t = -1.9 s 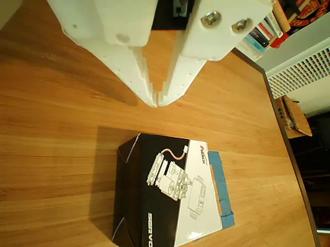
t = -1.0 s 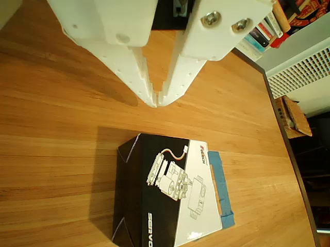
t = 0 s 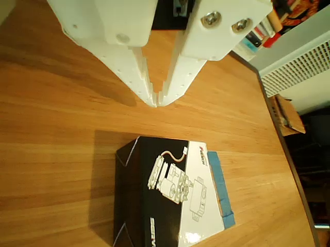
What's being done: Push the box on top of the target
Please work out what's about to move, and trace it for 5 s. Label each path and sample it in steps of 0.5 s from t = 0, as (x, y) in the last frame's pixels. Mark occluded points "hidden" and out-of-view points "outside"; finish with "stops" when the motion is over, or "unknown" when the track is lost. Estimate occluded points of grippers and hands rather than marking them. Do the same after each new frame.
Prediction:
black and white servo box: (166, 195) (137, 187) (112, 175) (99, 166) (106, 164) (103, 172) (103, 174) (117, 177) (133, 178) (157, 173) (167, 167)

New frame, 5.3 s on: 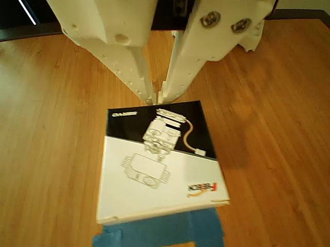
black and white servo box: (160, 164) (158, 156) (156, 148) (167, 148) (175, 148) (176, 148) (163, 148) (166, 147) (172, 147) (179, 149) (189, 149)

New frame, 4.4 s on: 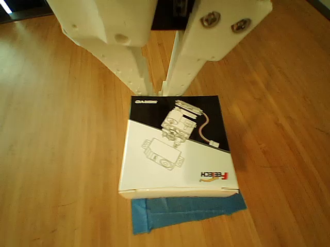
black and white servo box: (177, 149) (187, 149) (196, 149) (202, 149) (197, 151) (193, 157) (205, 193) (205, 203) (189, 192) (172, 187) (154, 182)

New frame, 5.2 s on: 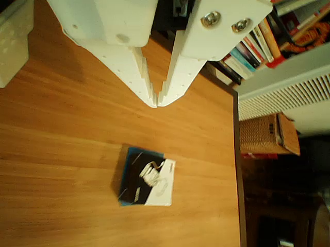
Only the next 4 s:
black and white servo box: (147, 180) (157, 178) (166, 175) (179, 180) (195, 190) (211, 199) stops

